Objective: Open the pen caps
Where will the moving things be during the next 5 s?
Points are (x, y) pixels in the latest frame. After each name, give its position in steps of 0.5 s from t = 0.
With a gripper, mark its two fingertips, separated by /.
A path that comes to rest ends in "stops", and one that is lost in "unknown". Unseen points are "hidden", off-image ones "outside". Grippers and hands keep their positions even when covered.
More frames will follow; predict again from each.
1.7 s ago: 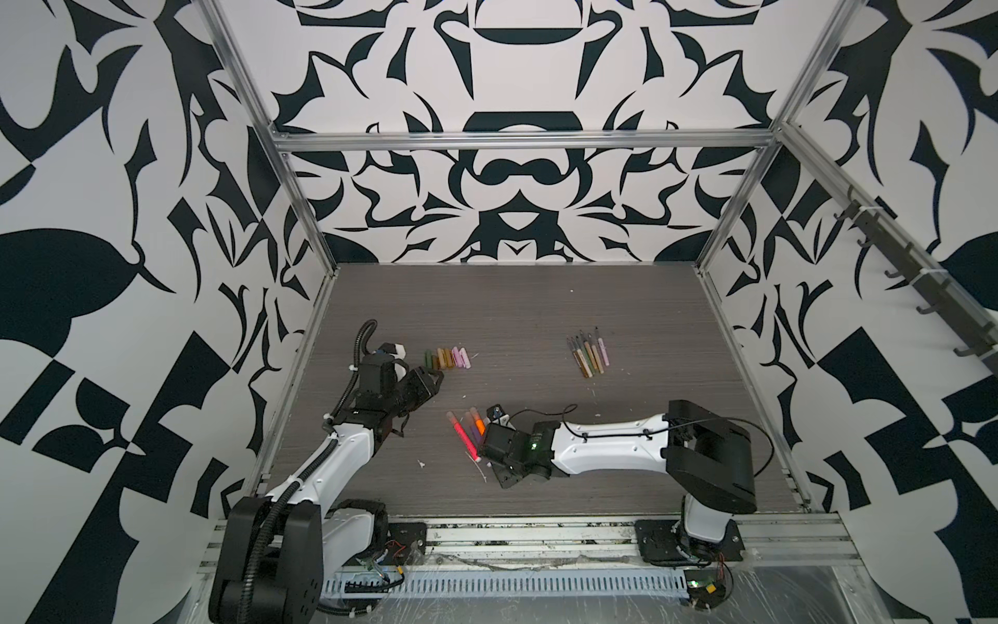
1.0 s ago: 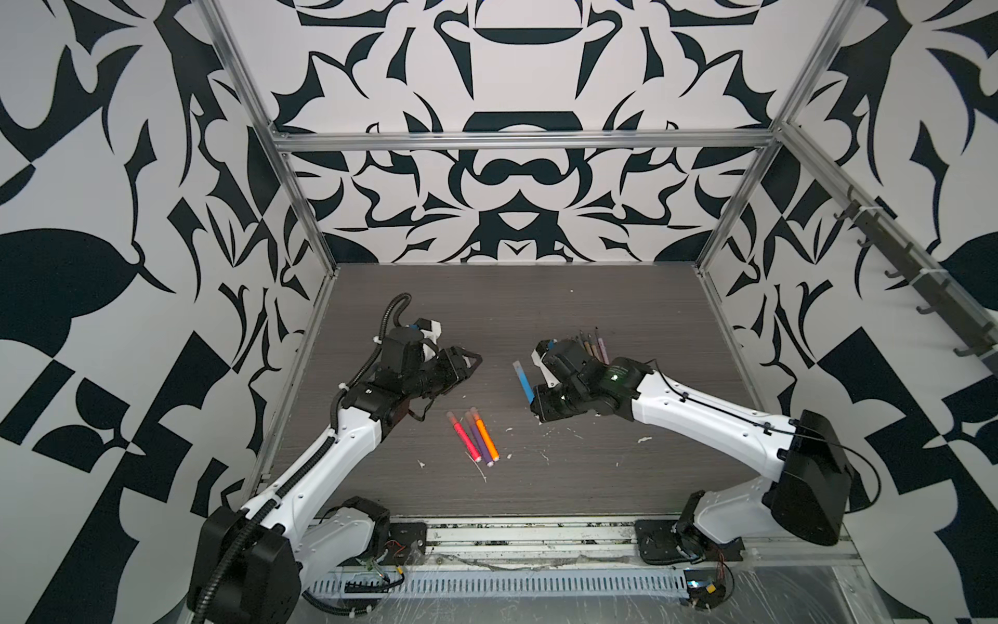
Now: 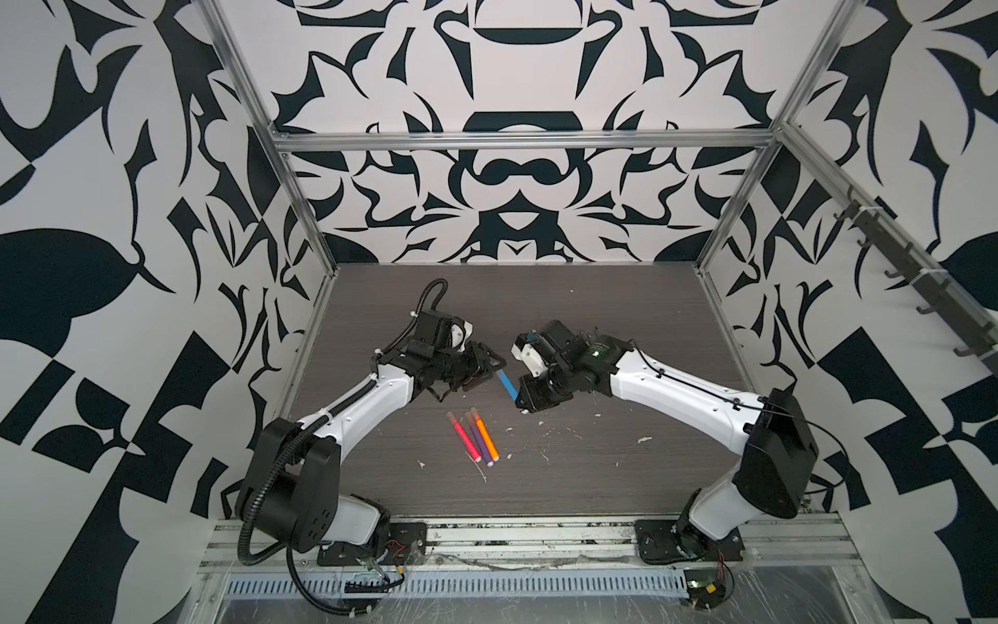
blue marker: (511, 390) (510, 391) (508, 391) (502, 380) (504, 375) (522, 396) hidden hidden hidden (550, 376) (550, 376)
translucent blue cap: (499, 371) (497, 372) (497, 371) (497, 370) hidden hidden hidden hidden hidden (462, 388) (462, 388)
robot's left gripper: (493, 374)/(505, 363) (496, 375)/(506, 367) (501, 367)/(505, 364) (498, 365)/(502, 362) (451, 304)/(455, 301) (439, 358)/(444, 355) (460, 382)/(465, 381) (458, 390)/(465, 389) (454, 388)/(466, 386) (453, 360)/(466, 357) (449, 361)/(463, 356)
robot's right gripper: (517, 405)/(521, 403) (513, 402)/(517, 401) (505, 403)/(517, 401) (498, 402)/(502, 402) (500, 438)/(505, 437) (525, 411)/(531, 410) (550, 393)/(556, 392) (552, 383)/(557, 382) (551, 384)/(556, 382) (549, 385)/(561, 382) (514, 408)/(524, 404)

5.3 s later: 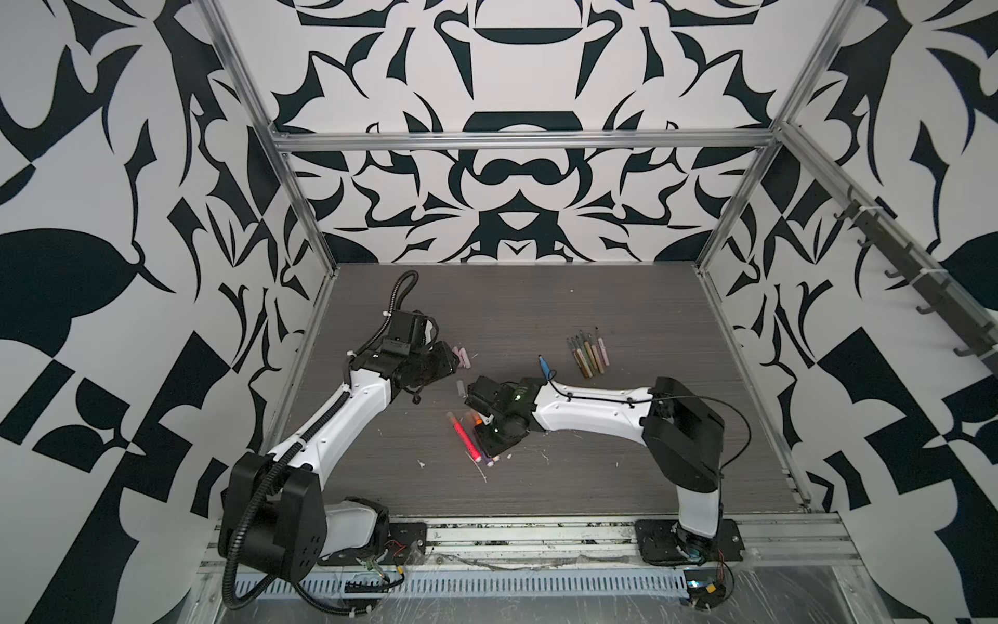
orange marker: (487, 438) (487, 438) (487, 438) (493, 426) (499, 413) (505, 401) (499, 404) (495, 407) (494, 399) (491, 388) (495, 406)
translucent orange cap: (474, 413) hidden hidden hidden hidden (496, 379) (492, 382) (489, 384) (487, 377) (483, 365) hidden
robot's left gripper: (445, 366)/(458, 360) (442, 365)/(455, 359) (443, 366)/(456, 359) (470, 384)/(484, 377) (482, 385)/(497, 379) (483, 384)/(498, 377) (491, 381)/(496, 378) (492, 379)/(497, 377) (494, 377)/(499, 374) (490, 356)/(494, 352) (463, 330)/(468, 327)
robot's right gripper: (485, 446)/(494, 441) (487, 445)/(494, 441) (493, 444)/(498, 442) (520, 398)/(525, 398) (512, 408)/(517, 408) (503, 409)/(508, 409) (494, 415)/(499, 414) (490, 415)/(503, 413) (491, 412)/(494, 412) (486, 395)/(490, 395) (480, 411)/(484, 411)

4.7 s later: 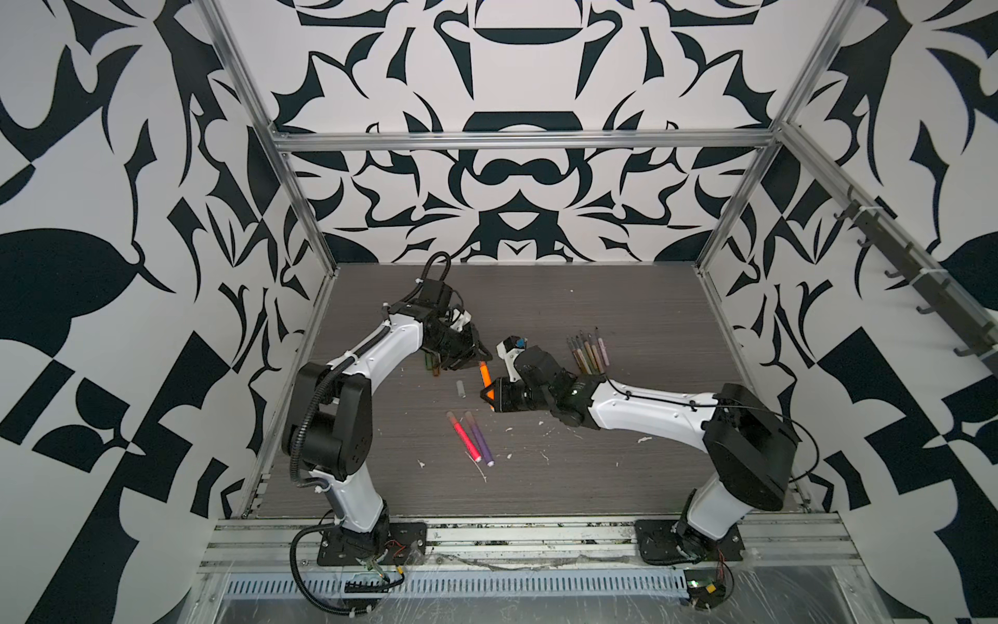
orange marker: (490, 384) (499, 421) (527, 408) (554, 391) (557, 392) (549, 385) hidden (544, 381) stops
translucent orange cap: (482, 360) hidden hidden hidden hidden (457, 388) stops
robot's left gripper: (484, 359)/(489, 356) (423, 291)/(428, 288) (431, 347)/(436, 345) (453, 385)/(458, 382) (456, 383)/(461, 380) (453, 386)/(462, 382) (450, 372)/(461, 367) (449, 371)/(460, 366) (444, 374)/(455, 368) stops
robot's right gripper: (482, 398)/(487, 398) (493, 451)/(498, 451) (522, 421)/(527, 421) (552, 402)/(557, 402) (553, 403)/(558, 403) (548, 400)/(553, 400) (537, 384)/(542, 382) (540, 387)/(551, 382) (520, 409)/(528, 406) (486, 463)/(495, 457) (485, 456)/(493, 451)

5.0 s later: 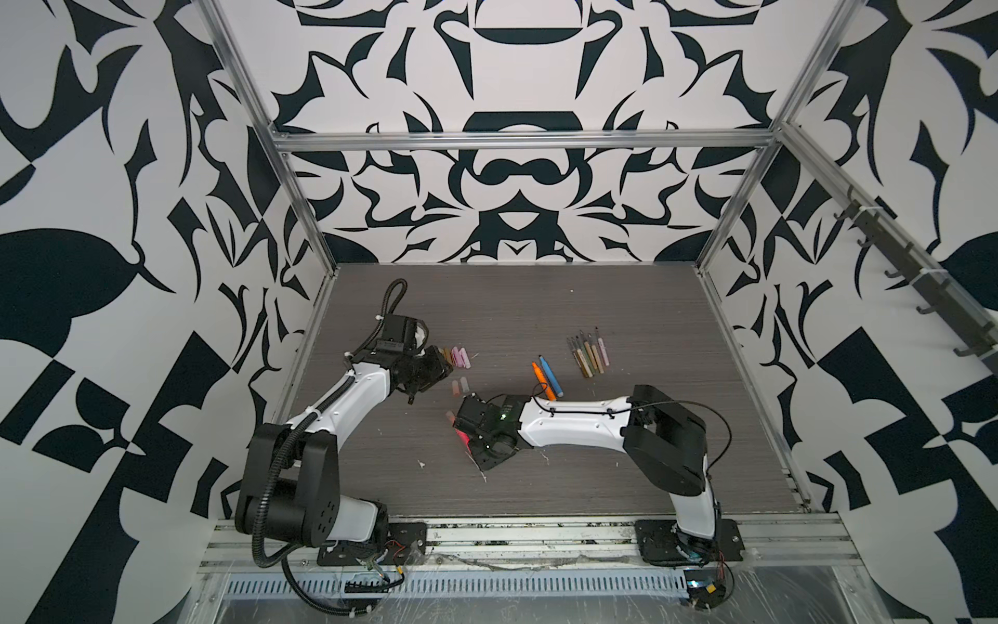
purple marker: hidden (513, 409) (508, 402) (507, 402) (507, 402) (507, 402) (506, 402) (504, 394) (502, 380) (506, 414) (522, 411)
robot's left gripper: (442, 375)/(452, 368) (452, 381)/(466, 371) (477, 389)/(492, 381) (480, 383)/(494, 375) (488, 382)/(499, 376) (495, 379)/(500, 376) (498, 376)/(502, 373) (497, 375)/(502, 372) (492, 345)/(496, 342) (435, 297)/(439, 293) (422, 332)/(427, 329)
robot's right gripper: (485, 456)/(493, 451) (512, 440)/(517, 438) (510, 421)/(515, 419) (510, 420)/(515, 418) (507, 419)/(512, 418) (506, 418)/(511, 417) (504, 416)/(510, 415) (502, 412)/(505, 412) (497, 387)/(502, 387) (500, 437)/(505, 437) (521, 423)/(526, 422)

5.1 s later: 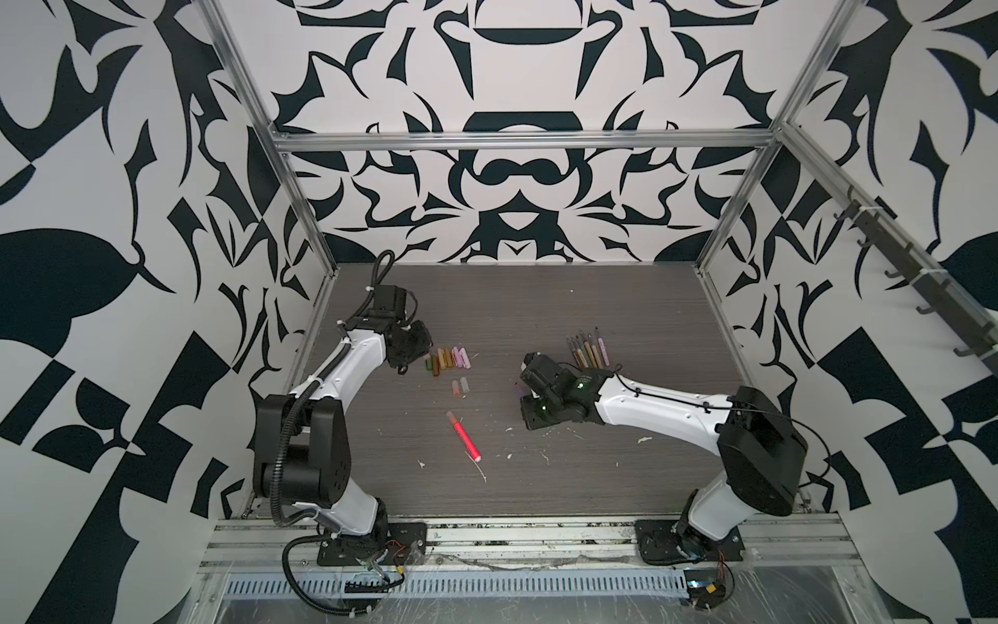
robot's left gripper: (424, 349)/(429, 347) (435, 379)/(440, 377) (436, 382)/(441, 380) (439, 385)/(444, 383) (438, 379)/(452, 372) (430, 365)/(443, 357) (424, 369)/(436, 361) (413, 377)/(428, 370) (403, 388)/(419, 382) stops
robot's right gripper: (527, 414)/(532, 413) (531, 396)/(536, 394) (536, 393)/(548, 388) (537, 382)/(550, 378) (520, 403)/(533, 398) (475, 440)/(490, 429) (473, 440)/(487, 429) (475, 440)/(489, 430) (474, 442)/(489, 432) (461, 457)/(475, 446) (472, 461)/(476, 458)

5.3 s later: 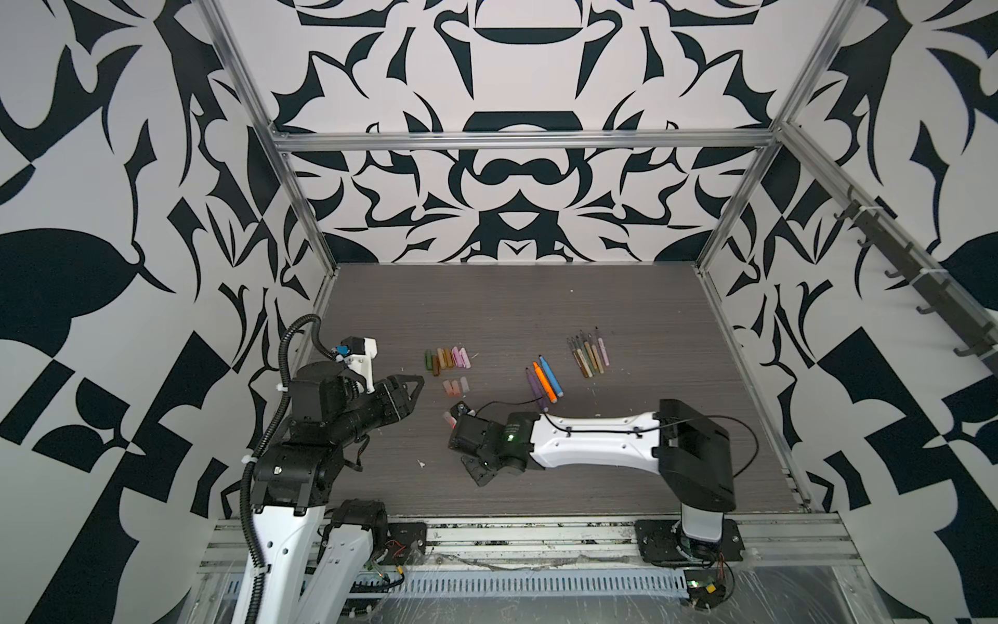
pink-red marker: (465, 443) (494, 407) (503, 407) (501, 414) (493, 418) (490, 417) (493, 416) (498, 415) stops
translucent pink cap: (449, 420) (477, 379) (488, 378) (487, 385) (478, 391) (476, 390) (479, 388) (484, 387) stops
robot's left gripper: (407, 386)/(424, 380) (408, 386)/(425, 380) (424, 385)/(439, 375) (451, 390)/(465, 376) (469, 394)/(483, 380) (478, 385)/(481, 382) (483, 382)/(489, 377) stops
robot's right gripper: (478, 459)/(482, 455) (501, 427)/(506, 425) (516, 432)/(521, 430) (508, 435)/(513, 433) (500, 438)/(505, 437) (496, 438)/(501, 436) (501, 436)/(505, 434) (503, 431)/(507, 430) (496, 430)/(511, 424) (494, 417)/(499, 415) (493, 418)/(498, 417)

